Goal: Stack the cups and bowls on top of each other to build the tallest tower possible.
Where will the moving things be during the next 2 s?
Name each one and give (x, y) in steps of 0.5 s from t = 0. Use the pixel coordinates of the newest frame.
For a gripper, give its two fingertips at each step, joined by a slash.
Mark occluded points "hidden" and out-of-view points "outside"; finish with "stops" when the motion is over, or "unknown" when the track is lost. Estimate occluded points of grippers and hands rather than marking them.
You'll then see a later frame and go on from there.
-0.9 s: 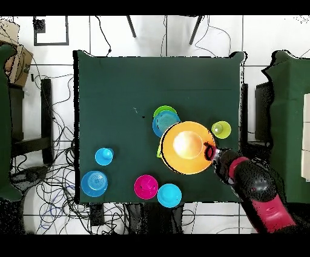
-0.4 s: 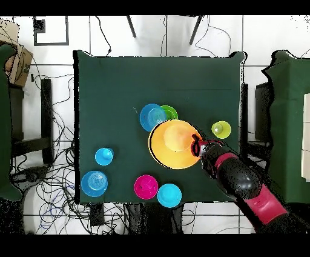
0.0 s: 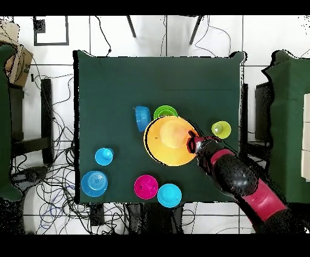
large orange bowl: (170, 141) (167, 136) (155, 134) (146, 133) (147, 136)
gripper: (193, 131)/(193, 131) (190, 128)/(190, 128) (178, 127)/(178, 127) (168, 128)/(168, 128) (170, 133)/(170, 133)

